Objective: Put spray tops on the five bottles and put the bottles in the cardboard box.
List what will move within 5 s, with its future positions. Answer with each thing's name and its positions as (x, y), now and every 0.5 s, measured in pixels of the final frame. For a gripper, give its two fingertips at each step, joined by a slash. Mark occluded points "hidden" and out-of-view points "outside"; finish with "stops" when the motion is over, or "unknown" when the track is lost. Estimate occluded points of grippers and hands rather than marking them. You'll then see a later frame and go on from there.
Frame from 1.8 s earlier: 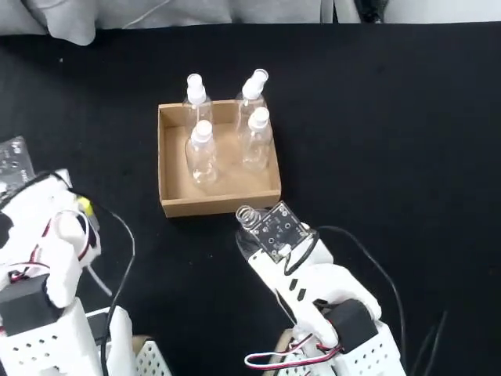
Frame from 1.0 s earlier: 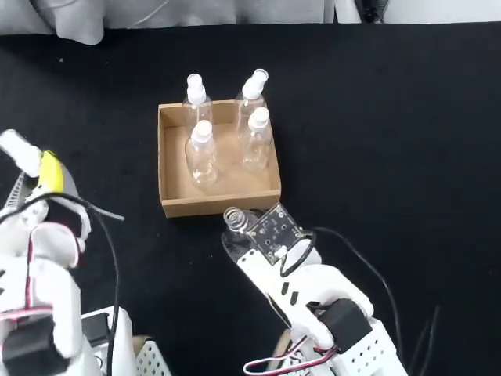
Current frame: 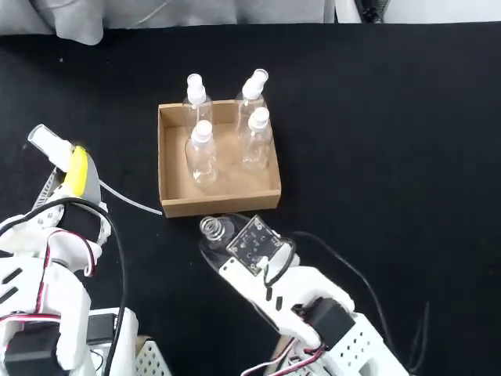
white spray top with tube: (68, 159) (86, 165) (104, 171) (122, 176) (129, 179) (157, 189) (165, 195) (178, 206) (191, 217) (194, 220) (194, 221)
clear plastic bottle: (222, 241) (218, 246) (214, 251) (211, 256) (211, 256) (212, 254) (213, 249) (212, 246) stops
left gripper: (59, 164)/(80, 146) (77, 168)/(98, 153) (94, 173)/(116, 160) (112, 178)/(134, 166) (118, 177)/(141, 166) (147, 188)/(170, 183) (154, 193)/(179, 189) (165, 198)/(194, 197) (176, 204)/(210, 205) (170, 201)/(206, 200) (150, 191)/(187, 184)
right gripper: (199, 244)/(225, 215) (196, 252)/(219, 219) (193, 259)/(214, 224) (190, 266)/(209, 229) (190, 266)/(209, 229) (190, 263)/(210, 227) (189, 256)/(212, 222) (188, 251)/(211, 219) (187, 246)/(211, 215) stops

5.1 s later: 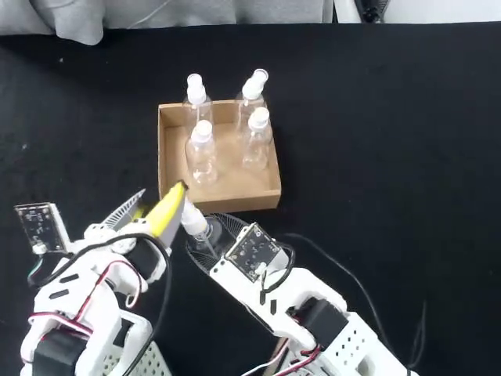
white spray top with tube: (194, 221) (193, 220) (210, 204) (211, 203) (211, 205) (212, 211) (218, 217) (216, 218) (218, 216) stops
clear plastic bottle: (212, 244) (212, 244) (221, 233) (221, 231) (220, 232) (218, 236) (218, 237) (215, 237) (217, 236) stops
left gripper: (146, 189)/(183, 181) (110, 184)/(144, 170) (95, 193)/(127, 173) (112, 199)/(144, 182) (143, 202)/(175, 191) (170, 205)/(201, 200) (167, 204)/(199, 199) (130, 200)/(162, 187) (105, 208)/(135, 190) (97, 217)/(126, 198) (97, 208)/(125, 191)
right gripper: (186, 245)/(211, 214) (186, 245)/(211, 214) (195, 227)/(225, 206) (195, 225)/(225, 204) (193, 229)/(224, 205) (191, 238)/(222, 209) (190, 237)/(223, 209) (188, 231)/(224, 209) (190, 229)/(226, 207) (191, 228)/(227, 207) (194, 227)/(230, 207)

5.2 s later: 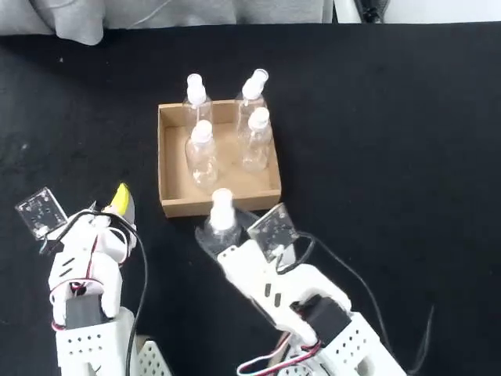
white spray top with tube: (222, 214) (233, 191) (244, 168) (253, 146) (258, 133) (260, 129) (257, 133) (256, 141) (255, 147) (260, 146) (265, 146)
clear plastic bottle: (222, 236) (231, 213) (240, 190) (248, 169) (252, 157) (253, 152) (252, 156) (251, 163) (251, 168) (254, 167) (258, 166)
right gripper: (196, 227)/(233, 208) (204, 203)/(243, 186) (212, 178)/(254, 165) (221, 156)/(263, 145) (228, 142)/(269, 132) (232, 136)/(271, 129) (230, 141)/(269, 135) (231, 150)/(269, 143) (232, 157)/(269, 150) (235, 158)/(272, 151) (238, 159)/(276, 153)

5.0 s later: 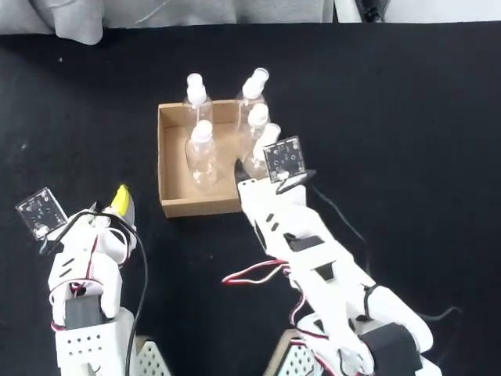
left gripper: (97, 201)/(124, 185) (98, 202)/(124, 186) (98, 203)/(124, 186) (98, 203)/(124, 186) (98, 203)/(124, 186) (98, 203)/(124, 186) (98, 203)/(124, 186) (98, 203)/(124, 186) (98, 203)/(124, 186) (106, 207)/(133, 191) (108, 209)/(126, 199)
right gripper: (238, 159)/(276, 153) (239, 158)/(277, 153) (240, 161)/(279, 155) (239, 168)/(279, 159) (241, 173)/(280, 162) (246, 177)/(281, 164) (252, 181)/(282, 166) (264, 178)/(286, 168) (277, 170)/(298, 164) (288, 161)/(301, 160) (290, 160)/(301, 159)

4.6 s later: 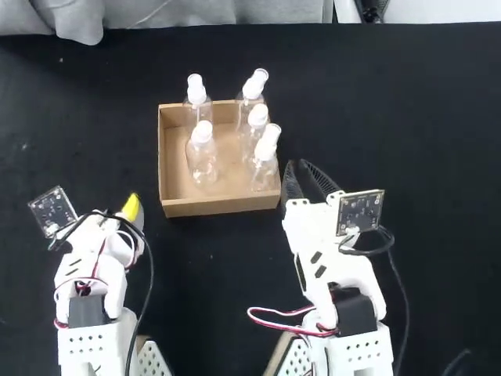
left gripper: (108, 208)/(135, 193) (108, 209)/(123, 200) (106, 209)/(115, 204) (102, 208)/(109, 203) (103, 212)/(111, 207) (108, 219)/(116, 214) (114, 226)/(121, 222) (120, 237)/(128, 234) (118, 244)/(126, 243) (117, 249)/(124, 248) (117, 249)/(124, 248)
right gripper: (290, 160)/(301, 159) (290, 160)/(301, 159) (289, 166)/(299, 165) (286, 181)/(296, 179) (286, 198)/(296, 197) (290, 218)/(299, 216) (294, 237)/(302, 236) stops

